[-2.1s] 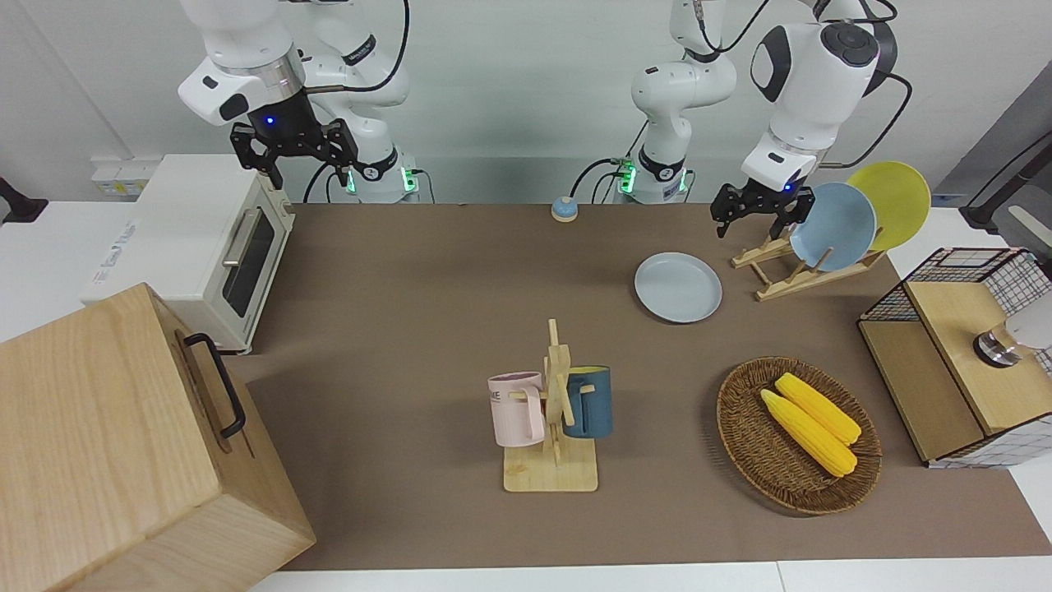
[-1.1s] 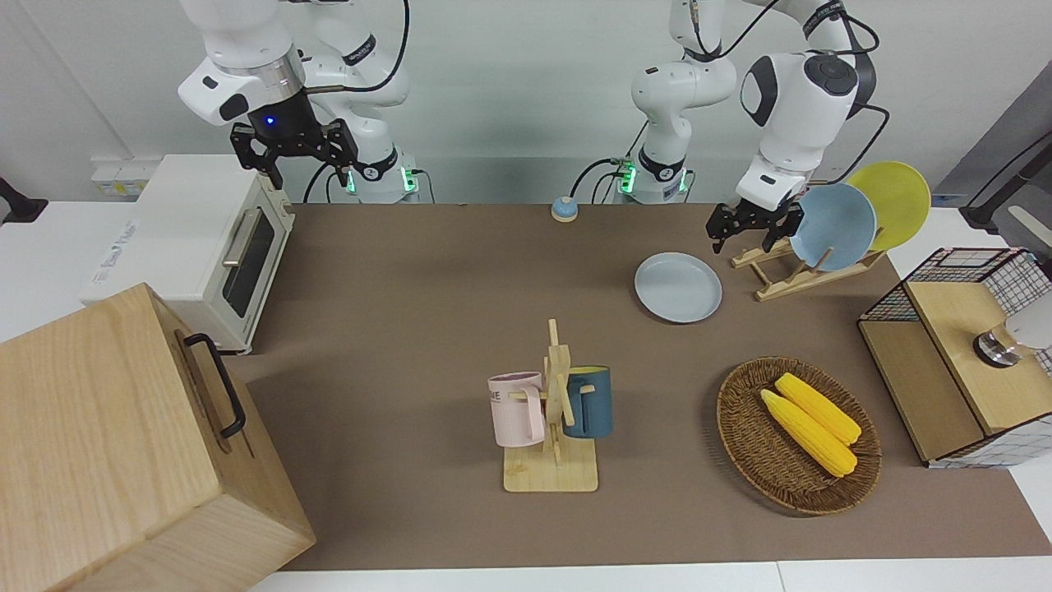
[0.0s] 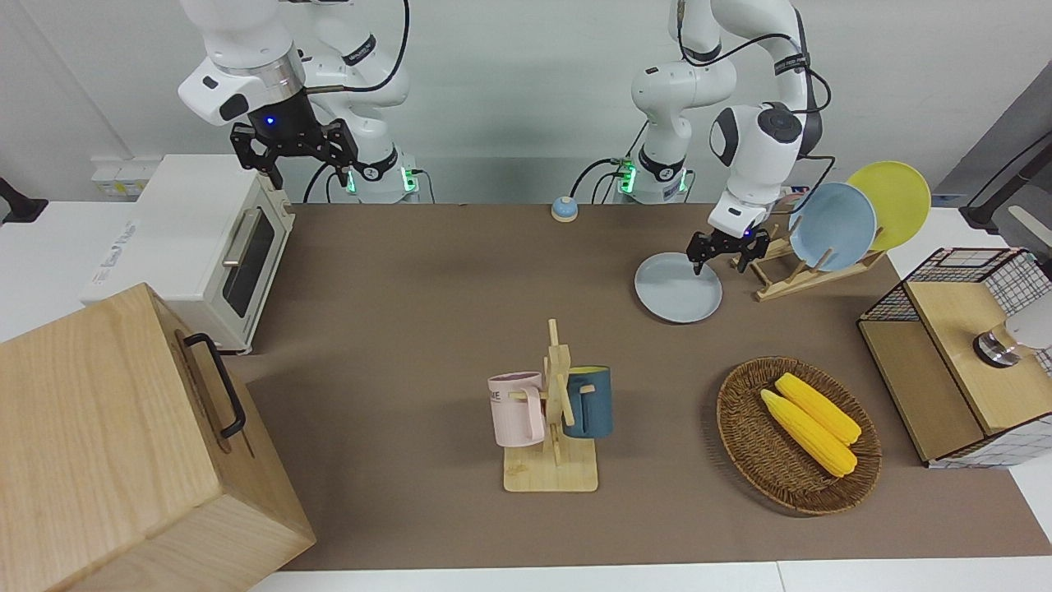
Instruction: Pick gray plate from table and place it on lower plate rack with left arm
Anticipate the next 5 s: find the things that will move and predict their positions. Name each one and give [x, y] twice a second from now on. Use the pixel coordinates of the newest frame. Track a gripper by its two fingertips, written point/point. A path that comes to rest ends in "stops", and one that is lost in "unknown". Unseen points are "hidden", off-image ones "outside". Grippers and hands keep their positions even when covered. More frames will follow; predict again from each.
gray plate: [677, 286] [677, 286] [677, 286] [677, 286] [677, 286] [671, 282] [671, 275] [677, 268] [698, 251] [728, 228] [770, 226]
robot's left gripper: [699, 271]/[739, 269] [695, 275]/[735, 272] [691, 280]/[730, 278] [687, 287]/[724, 285] [703, 289]/[711, 289] [705, 288]/[705, 288] [709, 278]/[709, 278] [719, 270]/[719, 270] [754, 246]/[754, 246] [784, 229]/[784, 229] [838, 219]/[838, 219]

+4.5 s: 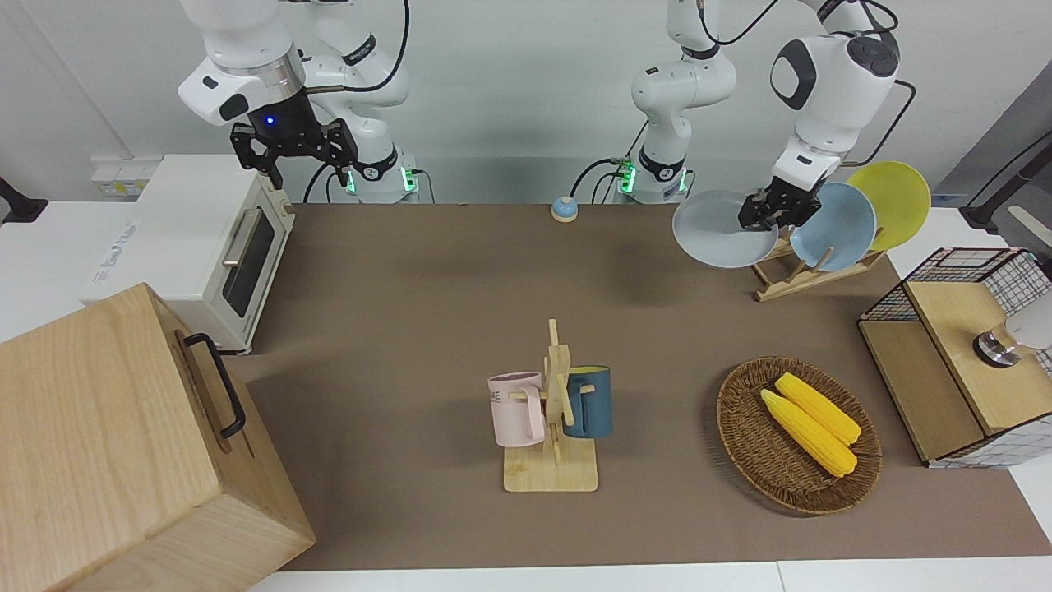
gray plate: [725, 229] [767, 226] [809, 224] [803, 226] [798, 228] [794, 230] [796, 231] [797, 233] [794, 238] [789, 245] [783, 251]
robot's left gripper: [781, 230]/[781, 230] [835, 219]/[835, 219] [863, 209]/[863, 209] [848, 206]/[848, 206] [844, 205]/[844, 205] [842, 199]/[842, 199] [844, 188]/[844, 188] [839, 197]/[839, 197] [838, 203]/[838, 203] [832, 208]/[832, 208] [823, 213]/[823, 213]

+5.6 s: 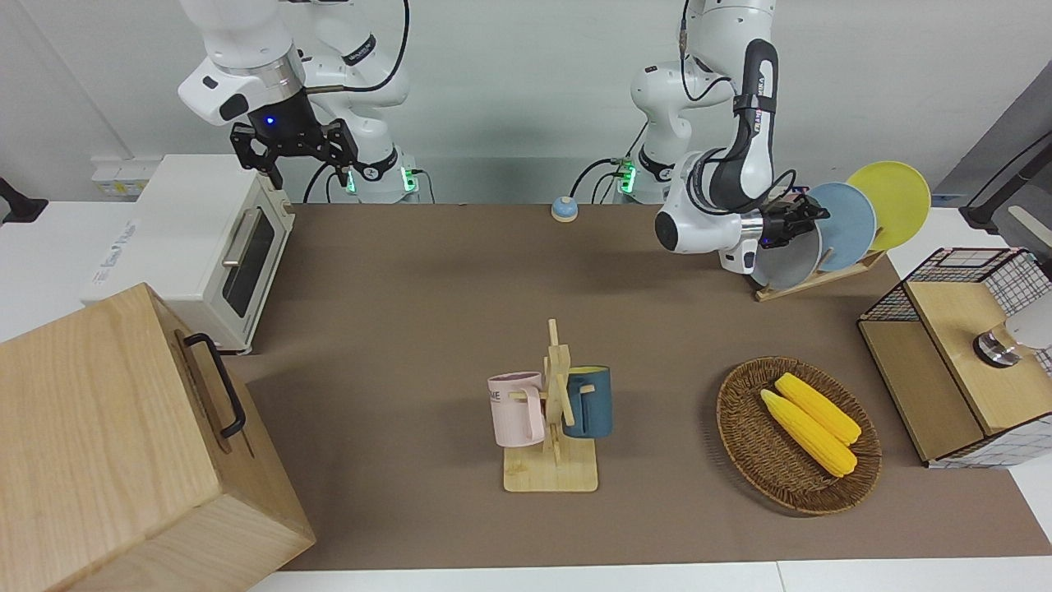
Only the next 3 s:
robot's left gripper: [816, 222]/[827, 212] [807, 234]/[838, 204] [803, 235]/[846, 207] [766, 233]/[816, 211] [759, 223]/[811, 218] [762, 220]/[816, 221] [746, 222]/[798, 228]

